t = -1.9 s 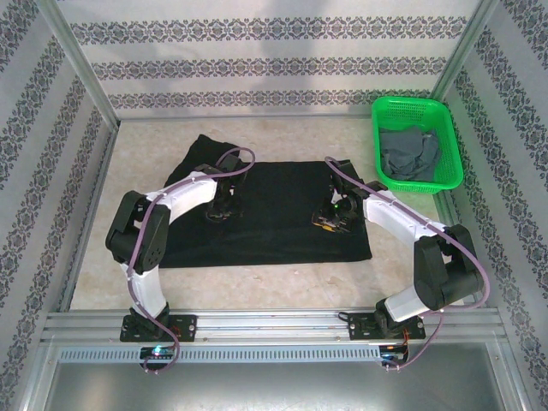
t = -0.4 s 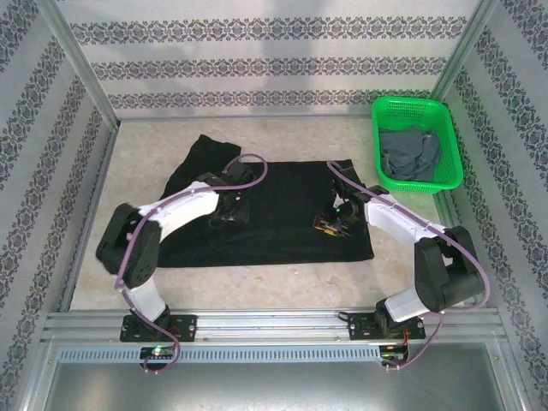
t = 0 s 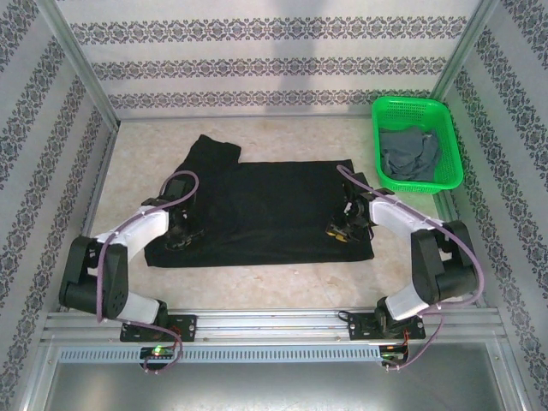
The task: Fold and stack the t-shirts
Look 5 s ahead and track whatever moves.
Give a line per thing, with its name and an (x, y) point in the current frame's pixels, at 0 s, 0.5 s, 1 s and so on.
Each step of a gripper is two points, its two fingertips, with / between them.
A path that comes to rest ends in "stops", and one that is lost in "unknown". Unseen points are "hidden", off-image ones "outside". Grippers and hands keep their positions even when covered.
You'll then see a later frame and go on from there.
black t-shirt: (257, 211) (243, 216) (235, 223) stops
robot's left gripper: (191, 240)/(198, 236) (170, 252)/(174, 246) (150, 222)/(157, 211) (164, 152)/(173, 142) (171, 142)/(180, 134) (178, 148)/(184, 145) (191, 148)/(191, 147) (189, 140)/(189, 140) (190, 142)/(191, 142) (189, 141)/(190, 141) (186, 148)/(186, 148)
robot's right gripper: (331, 233)/(337, 237) (316, 249)/(322, 251) (299, 224)/(309, 228) (304, 168)/(313, 172) (305, 167)/(314, 172) (304, 166)/(313, 171) (328, 165)/(337, 171) (327, 165)/(334, 169) (328, 168)/(334, 172) (330, 168)/(330, 169) (333, 168)/(334, 169)

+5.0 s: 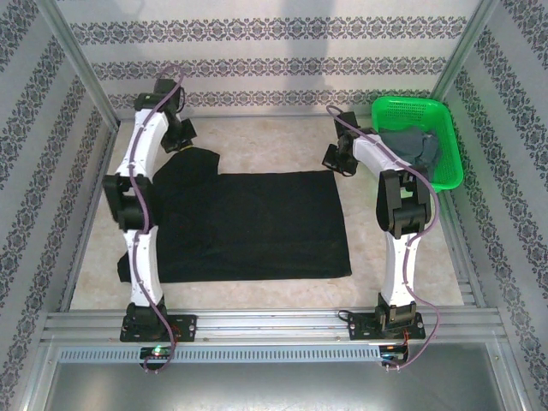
black t-shirt: (235, 223) (236, 228) (237, 232) (237, 233) (237, 232) (237, 231) (237, 230) (236, 229) (236, 235) (235, 240) (235, 243)
robot's left gripper: (186, 147)/(186, 147) (177, 178)/(177, 178) (161, 198)/(162, 198) (165, 202)/(165, 202) (165, 189)/(165, 189) (166, 185)/(166, 184) (164, 180)/(165, 180) (158, 173)/(158, 172) (146, 170)/(147, 170) (141, 205)/(141, 205) (141, 234)/(142, 234)
robot's right gripper: (333, 168)/(334, 169) (335, 175)/(335, 175) (340, 188)/(341, 188) (329, 165)/(336, 171) (321, 169)/(327, 178) (322, 169)/(326, 178) (326, 176)/(327, 178) (329, 173)/(330, 174) (334, 186)/(334, 186) (339, 209)/(339, 209) (339, 228)/(340, 228)

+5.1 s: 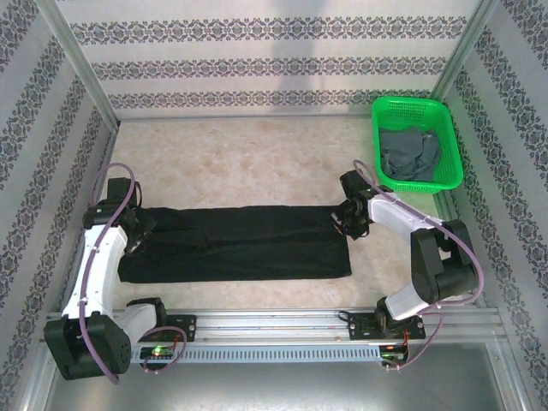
black t-shirt: (235, 244) (235, 245) (235, 246) (235, 246) (236, 246) (236, 246) (236, 247) (236, 247) (237, 246) (238, 239) (239, 228)
robot's left gripper: (140, 236)/(141, 236) (134, 240)/(134, 240) (138, 255)/(139, 255) (138, 253)/(139, 253) (138, 252)/(138, 251) (140, 252)/(141, 251) (133, 230)/(143, 217) (142, 223)/(149, 209) (139, 219)/(145, 210) (140, 214)/(140, 214) (138, 192)/(138, 192)
robot's right gripper: (340, 229)/(340, 229) (342, 232)/(343, 233) (343, 232)/(348, 239) (342, 228)/(344, 231) (345, 234)/(345, 235) (348, 238)/(354, 244) (327, 229)/(331, 233) (331, 220)/(335, 224) (331, 219)/(335, 223) (334, 213)/(334, 213) (330, 190)/(330, 190)

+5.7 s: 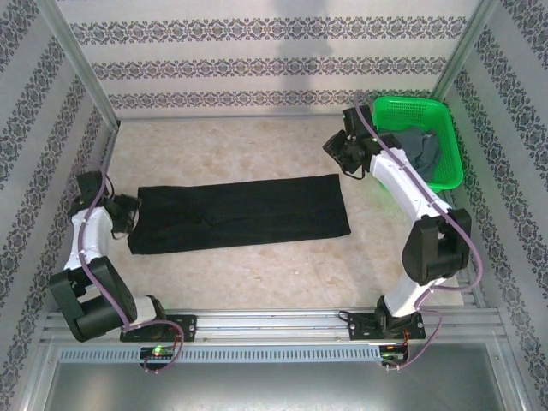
robot's left gripper: (133, 221)/(138, 206) (150, 241)/(151, 223) (160, 232)/(160, 232) (168, 243)/(168, 243) (171, 256)/(172, 256) (163, 245)/(167, 233) (177, 250)/(181, 244) (169, 253)/(173, 249) (151, 250)/(161, 238) (155, 242)/(163, 233) (159, 239)/(161, 236)
robot's right gripper: (329, 150)/(338, 159) (305, 178)/(314, 186) (305, 177)/(314, 184) (306, 178)/(314, 185) (305, 179)/(313, 186) (305, 186)/(313, 193) (302, 190)/(311, 195) (300, 192)/(308, 197) (296, 194)/(305, 199) stops

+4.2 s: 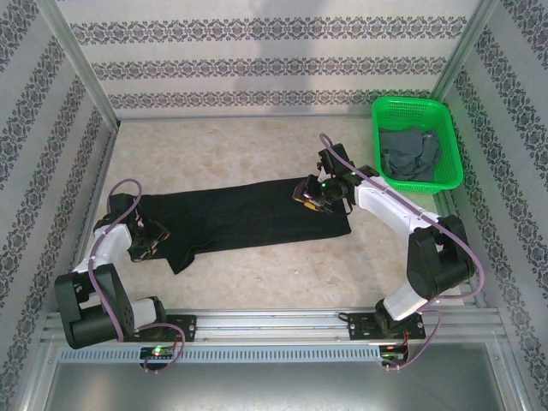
robot's left gripper: (156, 247)/(165, 237) (157, 244)/(164, 237) (159, 235)/(159, 235) (155, 226)/(155, 225) (156, 234)/(160, 228) (155, 231)/(158, 226) (157, 229)/(157, 229) (148, 216)/(148, 215) (146, 212)/(146, 212) (147, 214)/(147, 214) (142, 205)/(145, 201)
robot's right gripper: (297, 198)/(305, 203) (297, 197)/(305, 202) (296, 197)/(305, 202) (295, 197)/(303, 203) (294, 196)/(303, 202) (295, 198)/(303, 203) (295, 197)/(303, 203) (295, 197)/(303, 203) (296, 197)/(304, 202) (298, 202)/(306, 207) (313, 195)/(320, 199)

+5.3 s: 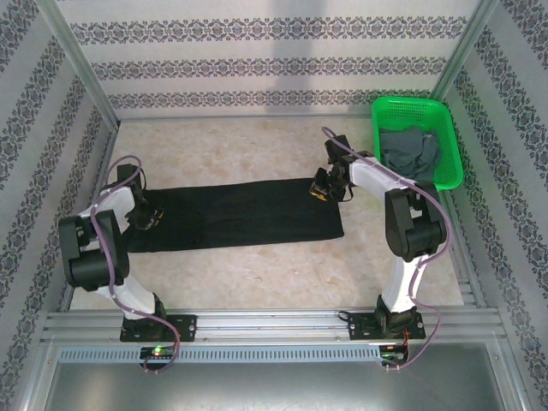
black t-shirt: (234, 215) (238, 203) (276, 204) stops
robot's left gripper: (157, 220)/(159, 217) (171, 185)/(172, 183) (247, 141)/(249, 139) (260, 125)/(265, 118) (283, 154)/(292, 150) (245, 205)/(251, 200) (247, 271)/(259, 265) (245, 295)/(256, 289) (246, 293)/(246, 293) (242, 287)/(242, 287) (251, 260)/(251, 260)
robot's right gripper: (314, 193)/(318, 196) (319, 215)/(322, 216) (301, 256)/(304, 257) (315, 231)/(322, 238) (325, 256)/(338, 262) (321, 259)/(331, 265) (324, 272)/(325, 272) (318, 281)/(318, 282) (319, 286)/(319, 286) (316, 283)/(317, 283) (316, 254)/(317, 254)

